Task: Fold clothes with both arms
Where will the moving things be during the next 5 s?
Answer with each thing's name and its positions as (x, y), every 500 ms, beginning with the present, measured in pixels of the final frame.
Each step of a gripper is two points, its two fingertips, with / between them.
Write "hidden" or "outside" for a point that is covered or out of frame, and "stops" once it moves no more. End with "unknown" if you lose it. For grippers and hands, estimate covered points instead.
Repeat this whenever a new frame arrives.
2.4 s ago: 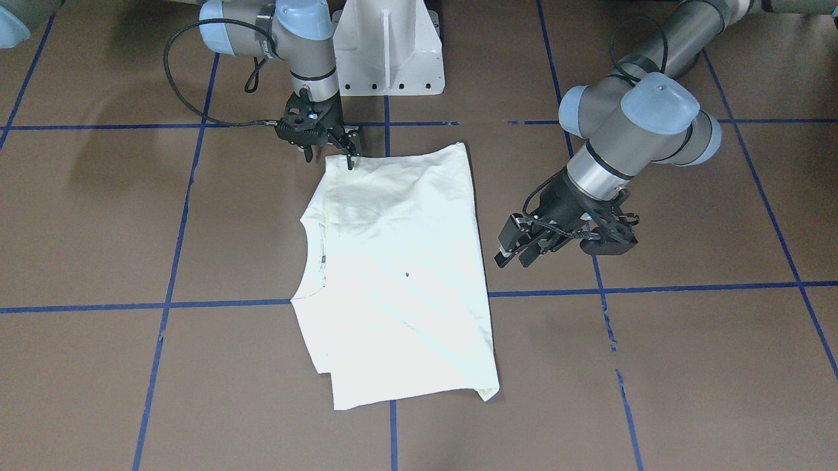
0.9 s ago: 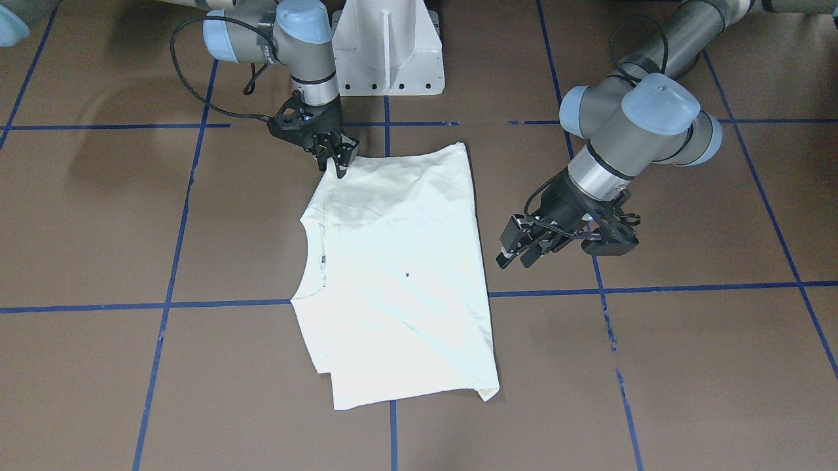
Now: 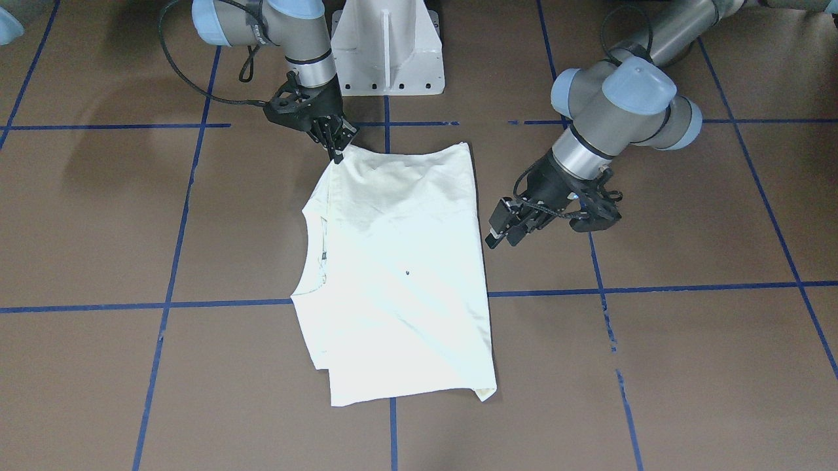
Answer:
white t-shirt: (397, 273) (397, 273) (397, 272) (397, 272) (397, 272) (397, 265) (396, 253) (395, 240) (394, 227) (395, 232) (396, 244)
robot's left gripper: (509, 246)/(488, 248) (478, 174)/(458, 178) (478, 158)/(459, 163) (471, 153)/(453, 159) (464, 155)/(456, 157) (465, 147)/(463, 147) (452, 117)/(450, 118) (444, 75)/(442, 75) (454, 124)/(452, 124) (470, 176)/(468, 176) (466, 203)/(464, 203)
robot's right gripper: (339, 165)/(337, 164) (337, 163)/(336, 162) (336, 162)/(335, 162) (337, 162)/(335, 162) (336, 162)/(334, 162) (332, 161)/(330, 161) (338, 134)/(336, 134) (333, 102)/(331, 102) (328, 151)/(326, 150) (324, 194)/(322, 193) (327, 219)/(325, 218)

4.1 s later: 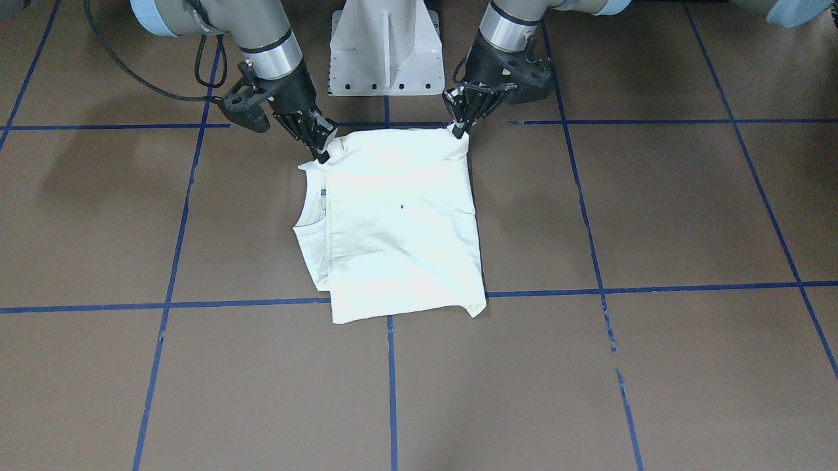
white t-shirt: (394, 224) (395, 235) (397, 246) (397, 248) (397, 250) (397, 251) (396, 253) (396, 254) (395, 251) stops
robot's left gripper: (458, 137)/(456, 137) (470, 182)/(468, 182) (467, 209)/(465, 210) (471, 232)/(469, 232) (470, 245)/(468, 246) (467, 257)/(465, 258) (496, 243)/(481, 245) (493, 251)/(493, 251) (471, 242)/(471, 242) (454, 219)/(453, 218) (454, 186)/(454, 186)
robot's right gripper: (326, 163)/(324, 162) (323, 199)/(321, 198) (327, 224)/(325, 223) (325, 242)/(323, 241) (327, 255)/(325, 254) (324, 261)/(322, 260) stops

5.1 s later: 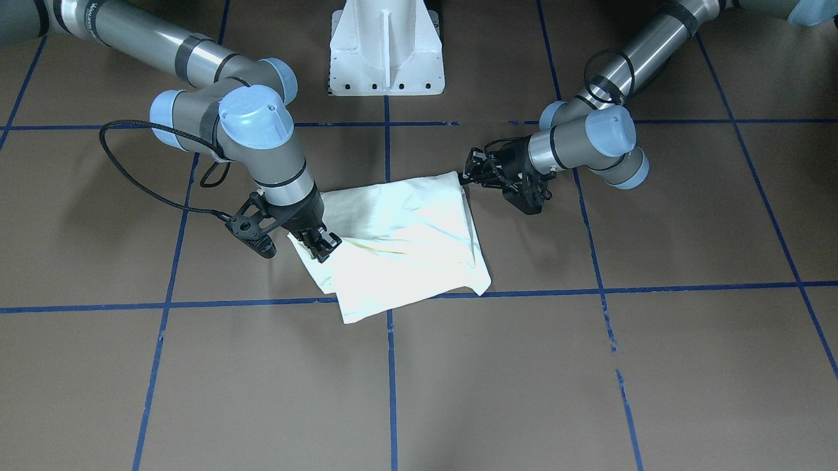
robot's left gripper: (456, 182)/(456, 182) (472, 174)/(471, 173) (449, 193)/(449, 192) (422, 205)/(422, 205) (430, 206)/(430, 206) (454, 207)/(454, 207) (475, 208)/(475, 208) (486, 225)/(486, 225) (475, 238)/(475, 238) (470, 244)/(468, 244) (476, 252)/(476, 252)
robot's right gripper: (324, 262)/(322, 261) (324, 262)/(322, 260) (324, 261)/(322, 260) (324, 261)/(323, 260) (323, 261)/(321, 260) (323, 261)/(322, 260) (324, 261)/(322, 260) (325, 261)/(323, 260) (336, 267)/(312, 251) (335, 268)/(299, 247) (358, 205)/(342, 199)

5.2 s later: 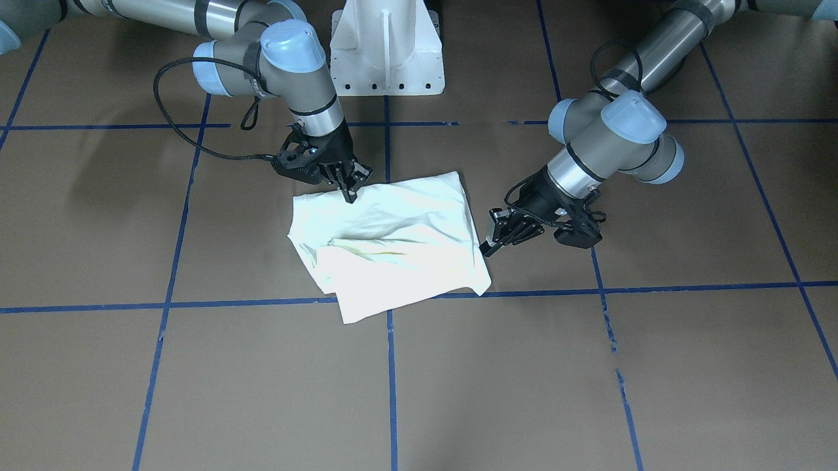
robot's left gripper: (482, 255)/(482, 255) (482, 249)/(481, 249) (483, 253)/(483, 253) (423, 244)/(423, 244) (360, 233)/(360, 233) (360, 253)/(359, 253) (388, 316)/(388, 316) (433, 316)/(433, 316) (563, 265)/(562, 265) (791, 238)/(790, 238) outside
robot's right gripper: (354, 205)/(350, 204) (343, 253)/(343, 253) (291, 312)/(291, 312) (234, 315)/(234, 315) (209, 295)/(209, 295) (209, 292)/(209, 292) (211, 291)/(211, 291) (205, 282)/(205, 282) (98, 269)/(98, 269) outside outside

